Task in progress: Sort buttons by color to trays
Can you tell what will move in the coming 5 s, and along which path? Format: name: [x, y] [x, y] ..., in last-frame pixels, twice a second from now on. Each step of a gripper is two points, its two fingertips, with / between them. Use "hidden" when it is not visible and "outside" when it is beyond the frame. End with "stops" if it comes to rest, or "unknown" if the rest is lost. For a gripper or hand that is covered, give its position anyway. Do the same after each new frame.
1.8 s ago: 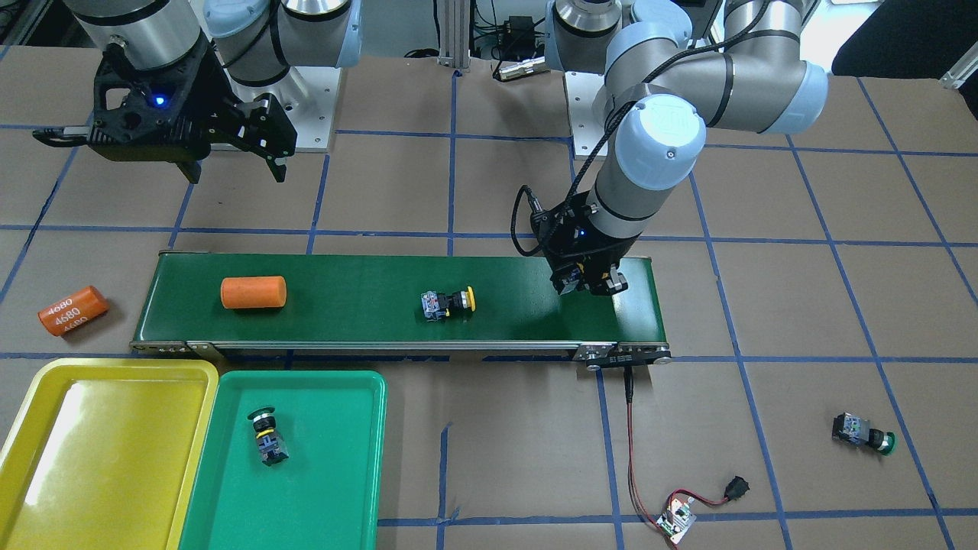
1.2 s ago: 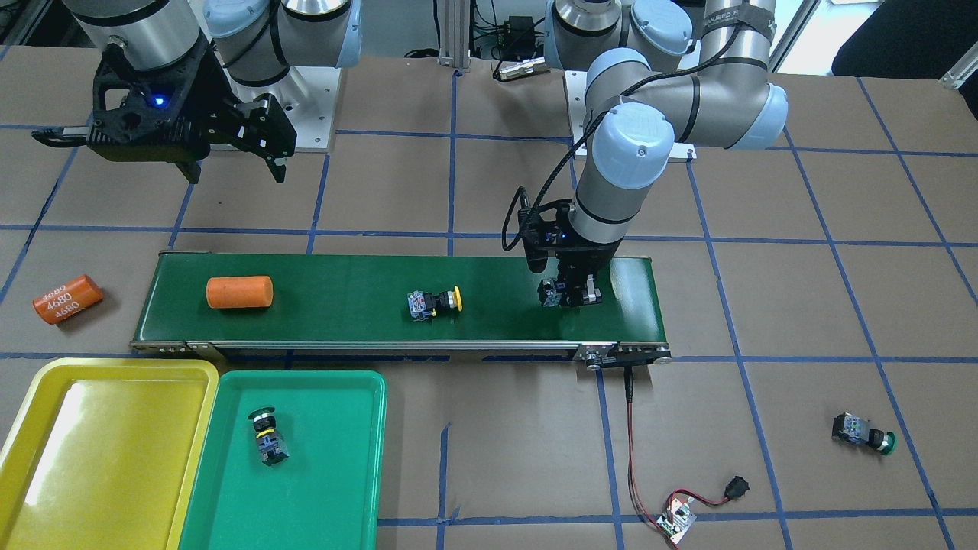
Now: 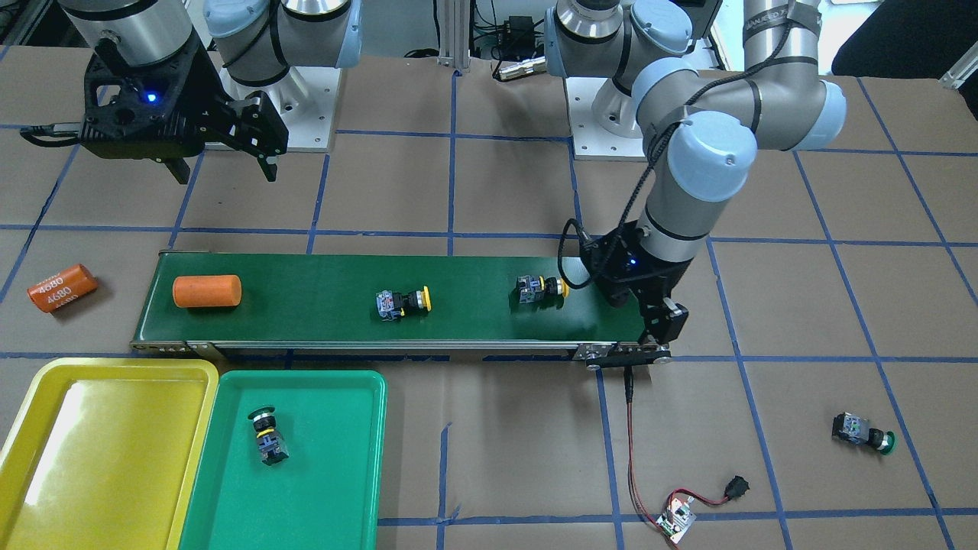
plain orange cylinder: [206, 290] [193, 290] [180, 290] [166, 290] [152, 290] [127, 307] [85, 323] [71, 328] [72, 326] stops
yellow-capped push button: [403, 302] [390, 302] [377, 302] [364, 302] [351, 302] [338, 302] [325, 302] [311, 302] [297, 302] [285, 302] [273, 302]
yellow-capped push button: [541, 289] [529, 288] [518, 288] [506, 287] [494, 287] [481, 287] [468, 287] [455, 287] [443, 287] [430, 287] [418, 287]
green-capped push button: [863, 434] [863, 434] [863, 434] [863, 434] [863, 434] [863, 434] [863, 434] [849, 418] [806, 387] [715, 339] [625, 290]
robot's left gripper: [642, 340]/[611, 292] [741, 393]/[701, 342] [812, 426]/[786, 370] [874, 452]/[852, 396] [882, 460]/[863, 405] [873, 459]/[855, 405] [861, 452]/[850, 417] [854, 437]/[845, 413] [808, 400]/[800, 375] [713, 340]/[703, 316] [618, 296]/[610, 274]
robot's right gripper: [269, 176]/[190, 178] [267, 175]/[188, 178] [266, 176]/[187, 178] [262, 176]/[183, 178] [271, 175]/[196, 176] [288, 233]/[221, 231] [296, 249]/[232, 249] [295, 254]/[238, 275] [257, 257]/[211, 296] [256, 268]/[222, 315] [248, 282]/[227, 328]

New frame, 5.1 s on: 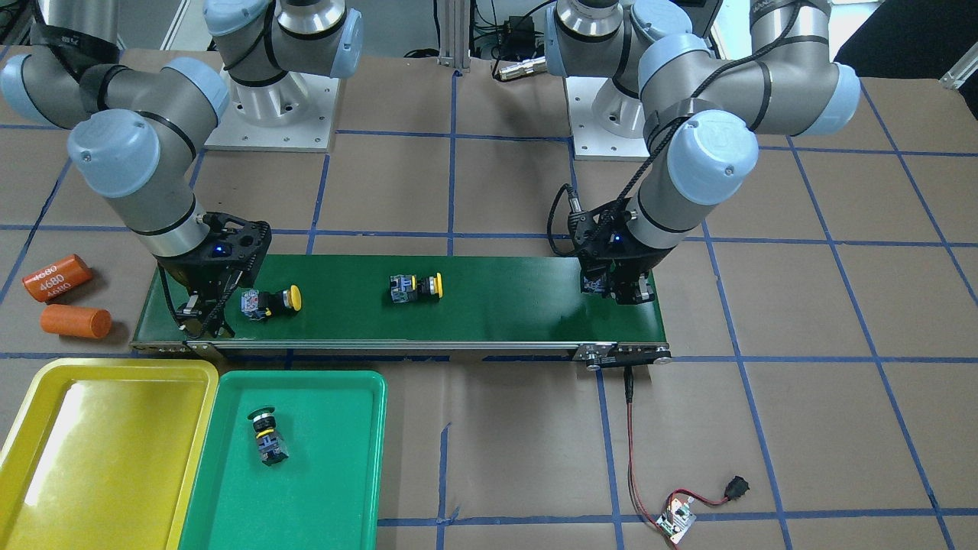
yellow-capped push button: [271, 302] [257, 311] [243, 320] [225, 336] [203, 360] [181, 384] [170, 396] stops
yellow-capped push button: [416, 287] [404, 287] [392, 286] [381, 286] [369, 286] [357, 286] [345, 286] [333, 286] [322, 286] [310, 286] [288, 292]
green-capped push button: [608, 281] [595, 288] [581, 296] [568, 299] [556, 299] [544, 298] [531, 298] [518, 299] [507, 299] [496, 299] [485, 299]
robot's left gripper: [609, 295]/[601, 273] [584, 306]/[577, 285] [584, 313]/[574, 281] [591, 314]/[569, 267] [570, 306]/[538, 259] [600, 276]/[544, 237] [665, 219]/[596, 198] [691, 219]/[619, 210] [693, 226]/[621, 218] stops
robot's right gripper: [247, 285]/[229, 330] [251, 294]/[237, 336] [242, 307]/[234, 329] [195, 346]/[184, 370] [144, 370]/[131, 394] [142, 354]/[118, 399] [168, 283]/[140, 337] [235, 253]/[218, 305] [264, 258]/[250, 308] [274, 258]/[262, 308] [285, 260]/[274, 307]

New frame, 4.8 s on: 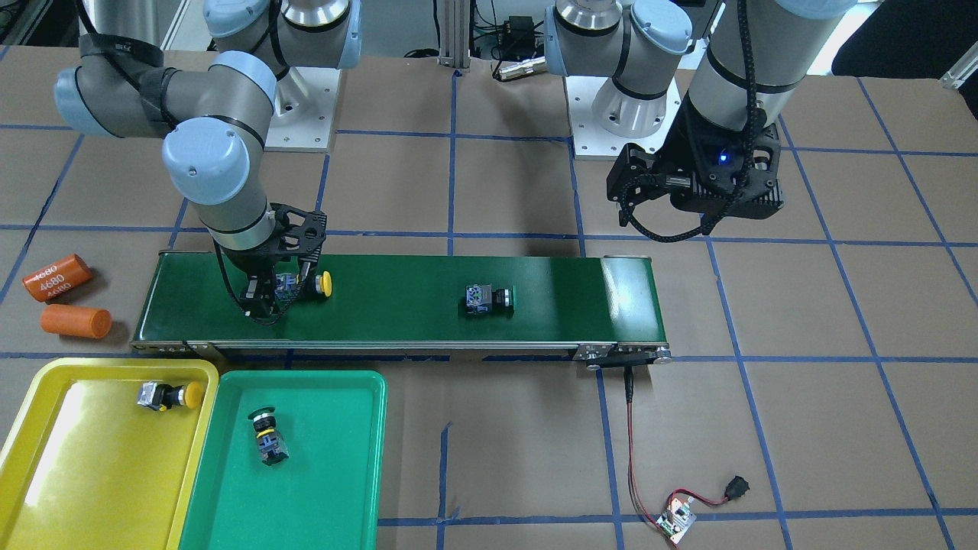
yellow-capped push button: [303, 286] [264, 302] [226, 319] [185, 341] [138, 378] [105, 403] stops
green-capped push button: [489, 299] [477, 299] [466, 299] [454, 299] [442, 299] [430, 299] [417, 299] [405, 299] [392, 299] [379, 298] [367, 298]
robot's left gripper: [698, 230]/[624, 222] [700, 228]/[625, 220] [701, 224]/[625, 216] [702, 225]/[626, 216] [696, 210]/[620, 200] stops
robot's right gripper: [283, 260]/[272, 307] [284, 266]/[275, 305] [268, 284]/[263, 302] [168, 333]/[154, 353] [105, 379]/[92, 400] [98, 365]/[74, 408] [136, 307]/[107, 366] [222, 265]/[204, 318] [259, 264]/[245, 314] [268, 264]/[255, 314] [269, 265]/[256, 314]

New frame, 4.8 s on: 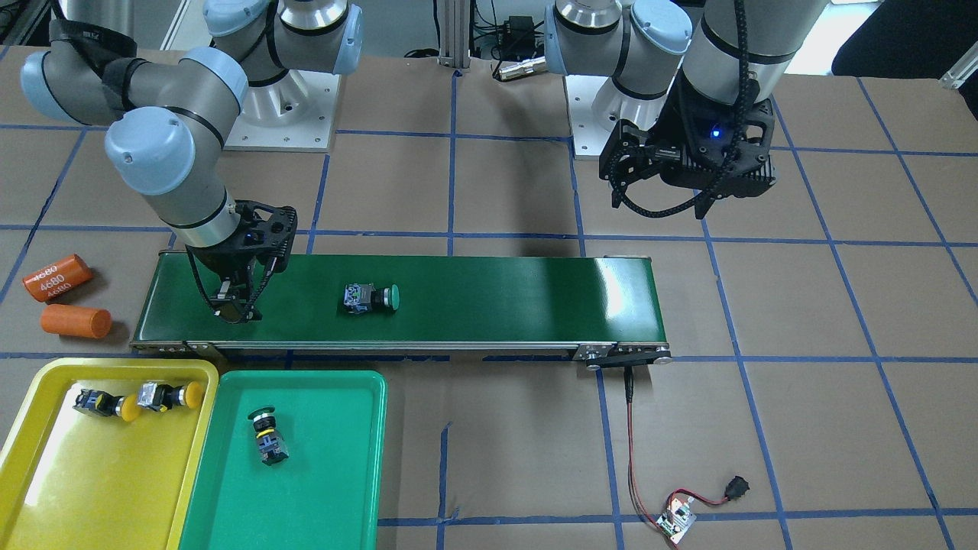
green-capped push button: [371, 298] [358, 298] [346, 298] [334, 298] [322, 298] [311, 298] [299, 298] [286, 302] [260, 335] [253, 362] [251, 387]
robot's right gripper: [269, 264]/[256, 314] [269, 265]/[256, 314] [270, 264]/[257, 314] [274, 266]/[262, 316] [279, 268]/[269, 318] [281, 268]/[271, 318] [283, 269]/[272, 318] [278, 285]/[272, 314] [254, 313]/[248, 336] [223, 369]/[214, 395] [222, 371]/[210, 408]

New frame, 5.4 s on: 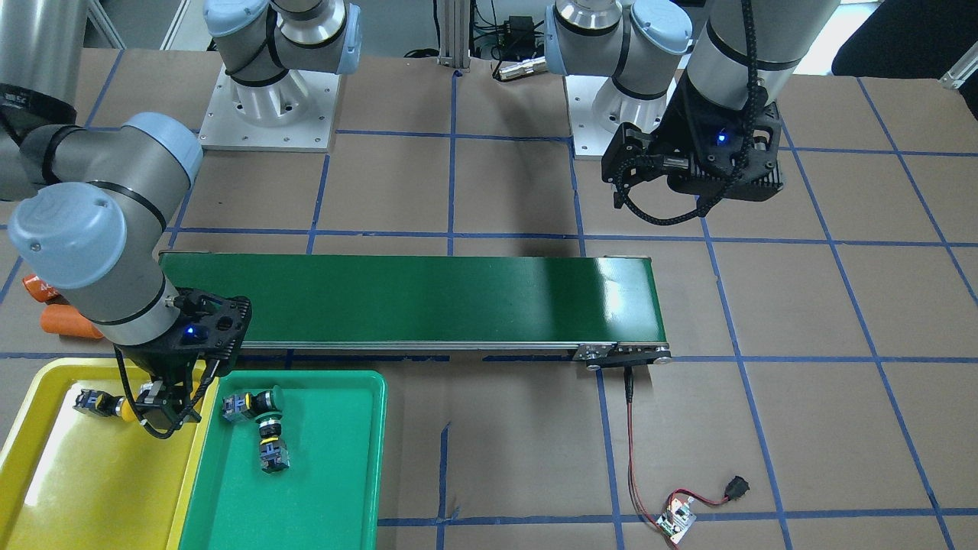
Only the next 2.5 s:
robot's right gripper: [218, 352]/[195, 413] [205, 282]/[161, 343] [229, 240]/[153, 286] [265, 216]/[183, 239] [269, 204]/[185, 214] [267, 193]/[184, 196]

